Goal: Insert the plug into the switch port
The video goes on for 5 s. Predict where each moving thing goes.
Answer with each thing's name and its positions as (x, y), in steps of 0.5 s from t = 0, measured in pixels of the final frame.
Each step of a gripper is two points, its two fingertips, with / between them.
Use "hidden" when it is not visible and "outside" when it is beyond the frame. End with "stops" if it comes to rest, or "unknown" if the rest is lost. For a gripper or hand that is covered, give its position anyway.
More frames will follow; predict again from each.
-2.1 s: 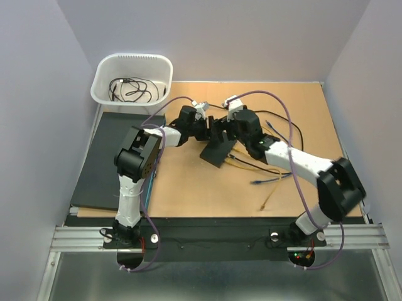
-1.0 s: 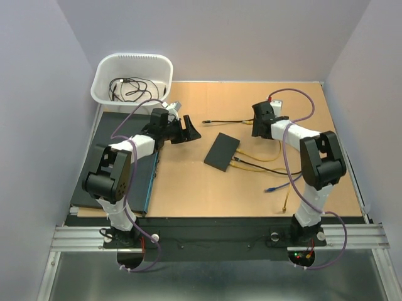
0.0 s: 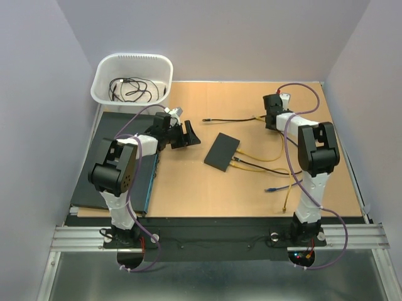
blue ethernet cable: (295, 161) (279, 165) (267, 167) (256, 169) (252, 170) (252, 171) (252, 171) (252, 172) (246, 173) (240, 174) (240, 174)
small black network switch: (222, 152) (222, 152) (222, 152) (222, 152) (222, 152) (222, 152) (222, 152) (222, 152) (221, 148) (219, 144) (219, 144)
yellow ethernet cable: (271, 179) (271, 179) (271, 179) (271, 179) (271, 179) (271, 179) (271, 179) (271, 179) (264, 180) (253, 183) (253, 183)
robot's left gripper: (188, 144)/(200, 142) (188, 144)/(200, 142) (187, 132)/(198, 131) (157, 136)/(171, 131) (145, 138)/(159, 131) (147, 139)/(161, 133) (150, 141)/(164, 135) (151, 141)/(165, 135) (153, 141)/(166, 135) (153, 145)/(166, 139) (154, 145)/(167, 140)
robot's right gripper: (276, 126)/(282, 127) (280, 123)/(281, 123) (221, 123)/(223, 122) (195, 160)/(197, 159) (183, 183)/(195, 167) (207, 172)/(224, 158) (218, 196)/(233, 182) (212, 200)/(227, 187) (185, 181)/(199, 170) (188, 176)/(201, 163) (197, 172)/(208, 159)

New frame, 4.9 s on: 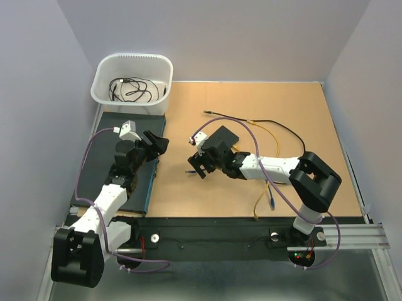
blue ethernet cable: (240, 174) (240, 174) (240, 174) (242, 174) (242, 171) (242, 169) (242, 168) (242, 168) (241, 166) (241, 163) (242, 160)
robot's left gripper: (154, 145)/(167, 140) (155, 146)/(168, 140) (155, 146)/(168, 140) (158, 146)/(170, 142) (169, 149)/(179, 148) (181, 157)/(191, 155) (180, 150)/(189, 148) (186, 148)/(190, 147) (190, 142)/(191, 142) (196, 133)/(197, 133) (194, 130)/(195, 130)
robot's right gripper: (196, 169)/(208, 156) (194, 180)/(203, 167) (193, 177)/(201, 166) (193, 170)/(193, 170) (192, 164)/(192, 164) (190, 158)/(190, 158) (189, 158)/(189, 158) (188, 158)/(188, 158) (185, 158)/(191, 152) (197, 146)/(197, 143) (196, 148)/(196, 146)

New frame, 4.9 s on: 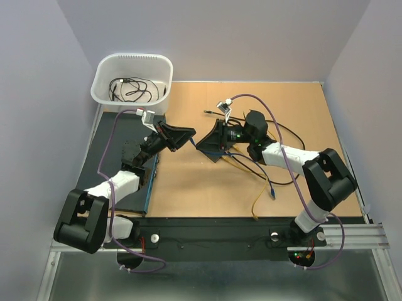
blue ethernet cable: (242, 160) (241, 161) (242, 163) (242, 163) (242, 163) (242, 163) (243, 165) (226, 170) (213, 174) (206, 178) (205, 179)
robot's left gripper: (194, 129)/(195, 130) (195, 132)/(196, 132) (196, 132)/(197, 133) (198, 133)/(198, 134) (198, 133)/(198, 134) (197, 133)/(198, 133) (192, 129)/(197, 133) (142, 135)/(158, 127) (128, 155)/(142, 143) (120, 163)/(130, 150) (121, 164)/(130, 151)
robot's right gripper: (196, 148)/(196, 146) (195, 146)/(195, 145) (194, 145)/(194, 144) (191, 143)/(191, 143) (192, 144)/(191, 143) (193, 143)/(193, 142) (195, 145)/(195, 145) (169, 167)/(170, 165) (167, 177)/(169, 176) (160, 187)/(161, 185) (160, 184)/(161, 182)

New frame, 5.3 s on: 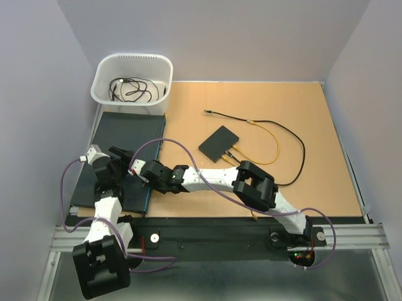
robot's left gripper: (122, 164)/(131, 152) (122, 164)/(132, 152) (122, 163)/(131, 152) (121, 163)/(130, 152) (121, 163)/(130, 151) (122, 162)/(132, 151) (121, 161)/(131, 150) (122, 161)/(131, 150) (123, 161)/(132, 150) (123, 160)/(132, 150) (125, 143)/(137, 133)
robot's right gripper: (160, 183)/(161, 181) (161, 180)/(162, 178) (159, 183)/(160, 181) (158, 184)/(159, 182) (157, 184)/(158, 182) (157, 184)/(157, 182) (156, 183)/(156, 181) (151, 183)/(152, 181) (152, 181)/(156, 170) (173, 167)/(184, 150) (211, 155)/(232, 144)

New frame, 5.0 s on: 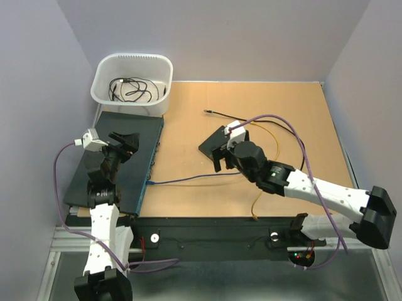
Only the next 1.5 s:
robot's left gripper: (125, 143)/(137, 133) (146, 135)/(163, 130) (145, 150)/(165, 148) (124, 152)/(147, 152)
robot's right gripper: (211, 155)/(232, 144) (235, 158)/(256, 152) (255, 161)/(277, 158) (253, 164)/(275, 161)

